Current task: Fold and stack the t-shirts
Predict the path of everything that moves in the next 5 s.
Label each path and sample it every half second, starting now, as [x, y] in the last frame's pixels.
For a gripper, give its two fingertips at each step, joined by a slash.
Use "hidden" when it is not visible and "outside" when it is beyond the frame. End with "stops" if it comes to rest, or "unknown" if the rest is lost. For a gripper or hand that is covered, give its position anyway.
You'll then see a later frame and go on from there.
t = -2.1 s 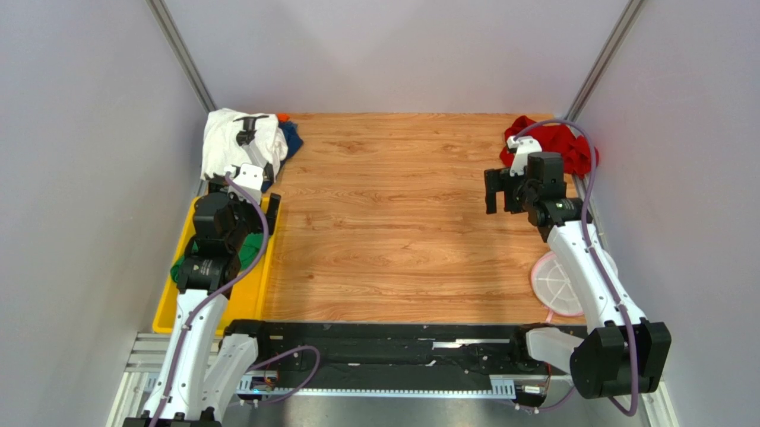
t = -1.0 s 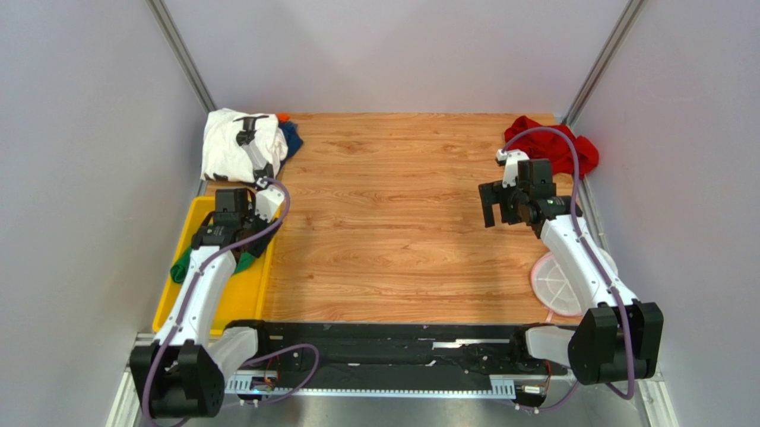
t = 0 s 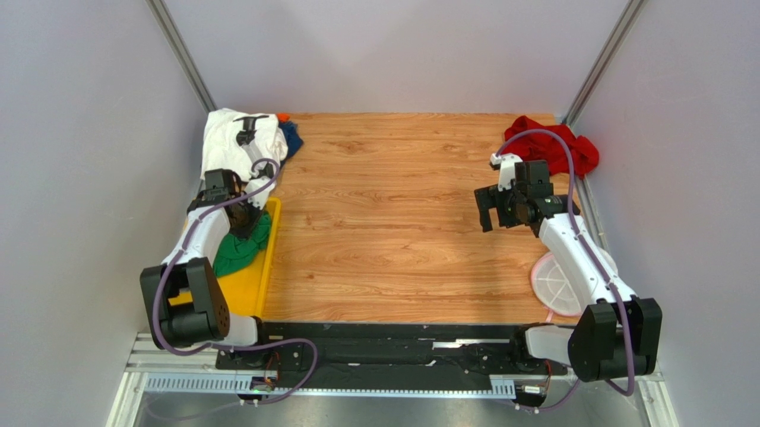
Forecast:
green t-shirt: [234, 247] [300, 180] [356, 179] [377, 241] [378, 243] [378, 243] [376, 234] [344, 193] [338, 206] [324, 183] [326, 198]
robot's left gripper: [248, 232]/[248, 232] [261, 125]/[261, 125] [358, 155]/[364, 164] [349, 214]/[358, 232] [320, 239]/[327, 254] [328, 245]/[333, 256] [344, 192]/[344, 192] [331, 93]/[331, 93] [328, 152]/[328, 152] [290, 83]/[290, 83] [296, 108]/[296, 108]
robot's right gripper: [481, 223]/[514, 214] [478, 229]/[510, 219] [480, 231]/[512, 221] [460, 237]/[489, 222] [431, 237]/[453, 214] [423, 245]/[442, 220] [420, 254]/[438, 226] [424, 263]/[441, 236] [394, 256]/[408, 227] [365, 280]/[373, 252] [341, 268]/[349, 243]

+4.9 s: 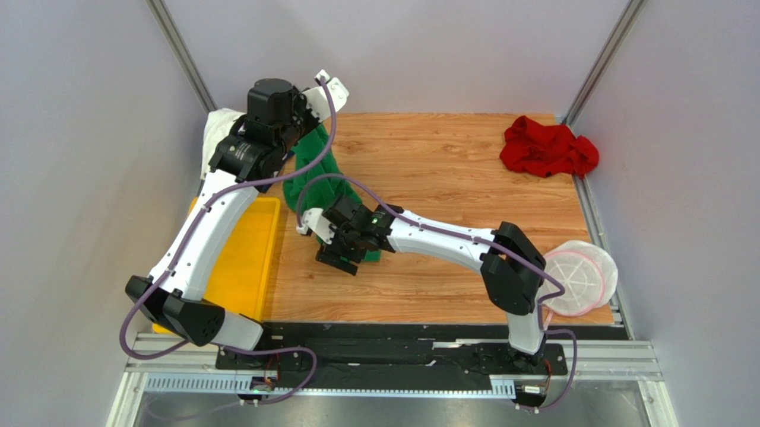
green t-shirt: [327, 198] [324, 195] [324, 196] [324, 198] [332, 199] [371, 189] [400, 188] [402, 205] [405, 220] stops
robot's left gripper: [297, 109]/[297, 109] [289, 103]/[289, 103] [286, 105]/[286, 105] [286, 111]/[286, 111] [269, 113]/[269, 113] [279, 149]/[279, 149] [296, 159]/[296, 159] [305, 200]/[305, 200] [331, 217]/[331, 217] [332, 200]/[337, 212] [345, 220]/[349, 235]
robot's right gripper: [343, 268]/[351, 243] [342, 270]/[350, 247] [345, 279]/[352, 258] [340, 272]/[344, 258] [356, 251]/[356, 251] [468, 151]/[468, 151] [493, 139]/[493, 139] [506, 173]/[506, 173] [485, 204]/[485, 204] [476, 203]/[476, 203] [474, 206]/[474, 206]

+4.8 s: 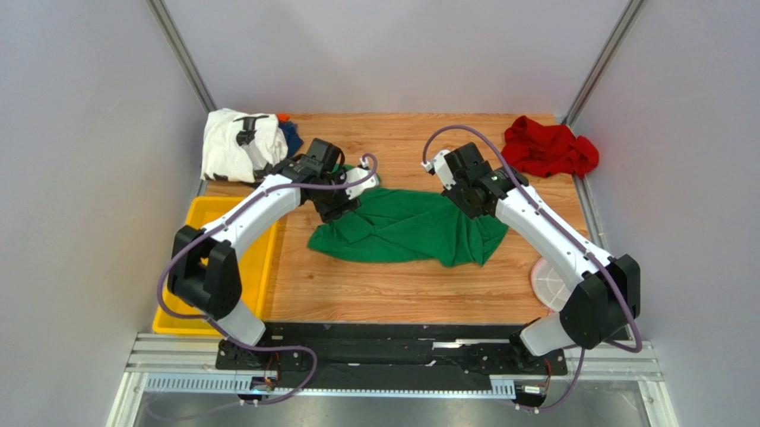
green t-shirt: [406, 223] [406, 223] [406, 223] [406, 223] [406, 220] [409, 174] [412, 135] [409, 169] [411, 209] [418, 231] [418, 224]
robot's left gripper: [333, 201]/[340, 218] [347, 229]/[351, 243] [348, 232]/[352, 243] [350, 239]/[350, 239] [347, 216]/[347, 216] [312, 140]/[312, 140] [288, 78]/[288, 78] [245, 89]/[245, 89] [320, 112]/[320, 112] [346, 172]/[346, 172] [347, 141]/[347, 141]
robot's right gripper: [474, 206]/[474, 206] [474, 212]/[474, 212] [475, 213]/[475, 213] [476, 215]/[476, 215] [478, 213]/[478, 213] [506, 144]/[506, 144] [536, 90]/[536, 90] [564, 107]/[564, 107] [520, 135]/[520, 135] [503, 167]/[503, 167] [507, 160]/[507, 160]

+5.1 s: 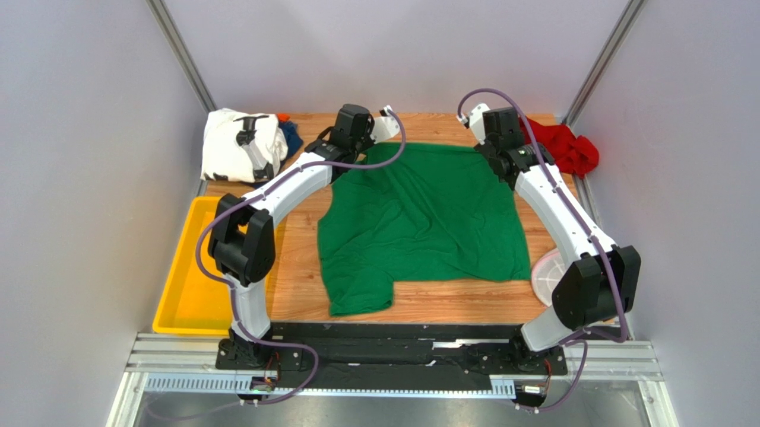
green t-shirt: [418, 221] [408, 207] [388, 203] [400, 165] [415, 101] [402, 148] [398, 204] [402, 208] [401, 199] [394, 201] [407, 143]
robot's left gripper: [346, 133]/[346, 133] [318, 121]/[318, 121] [243, 136]/[243, 136] [273, 52]/[273, 52] [272, 31]/[272, 31] [242, 106]/[242, 106] [280, 87]/[280, 87] [322, 133]/[322, 133] [312, 118]/[312, 118] [284, 143]/[284, 143] [299, 29]/[299, 29]
robot's right gripper: [513, 157]/[513, 157] [520, 146]/[520, 146] [553, 158]/[553, 158] [538, 92]/[538, 92] [548, 52]/[548, 52] [571, 112]/[571, 112] [530, 137]/[530, 137] [498, 156]/[498, 156] [507, 143]/[507, 143] [525, 165]/[525, 165] [524, 60]/[524, 60]

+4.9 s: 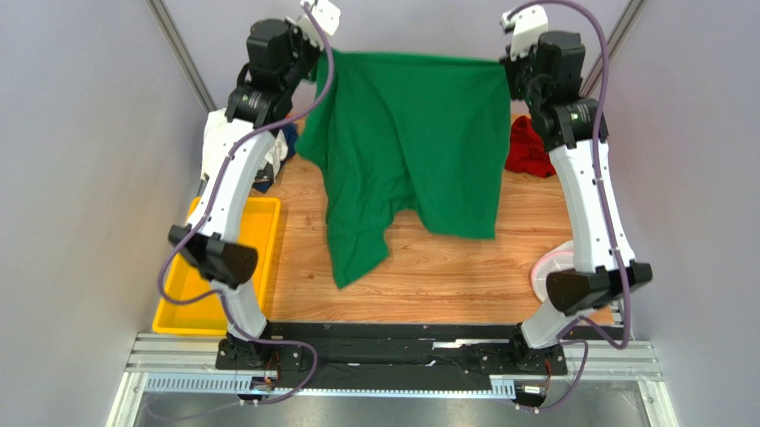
green t-shirt: [406, 151] [412, 81] [413, 135] [412, 128] [411, 77] [409, 181] [409, 209] [411, 220] [422, 228] stops
robot's left gripper: [300, 39]/[300, 39] [264, 2]/[264, 2] [239, 44]/[239, 44] [285, 3]/[285, 3] [270, 27]/[270, 27] [314, 193]/[314, 193] [309, 258]/[309, 258] [314, 276]/[314, 276] [294, 271]/[295, 282] [333, 211]/[338, 227] [342, 190]/[347, 204]
robot's right gripper: [522, 71]/[522, 71] [560, 19]/[560, 19] [590, 65]/[590, 65] [543, 46]/[543, 46] [545, 58]/[545, 58] [518, 191]/[518, 191] [509, 250]/[509, 250] [524, 268]/[524, 268] [527, 279]/[552, 255] [511, 252]/[541, 228] [495, 212]/[524, 191]

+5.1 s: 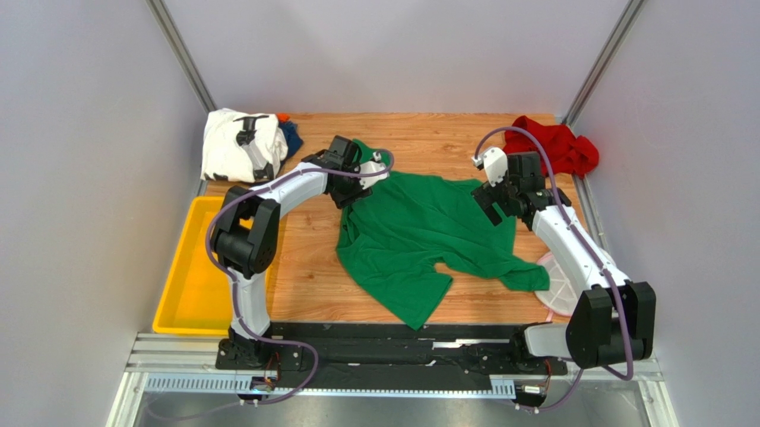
robot's left gripper: [342, 190]/[348, 203] [344, 192]/[350, 205] [342, 193]/[347, 206] [342, 193]/[347, 205] [341, 198]/[344, 204] [323, 201]/[324, 202] [335, 205]/[337, 209] [368, 234]/[369, 245] [377, 256]/[377, 266] [370, 251]/[370, 259] [340, 229]/[340, 235]
robot's right gripper: [494, 211]/[523, 191] [492, 203]/[521, 183] [492, 203]/[520, 183] [480, 189]/[507, 170] [476, 191]/[499, 174] [483, 191]/[506, 173] [485, 192]/[508, 174] [491, 207]/[516, 186] [502, 241]/[528, 219] stops

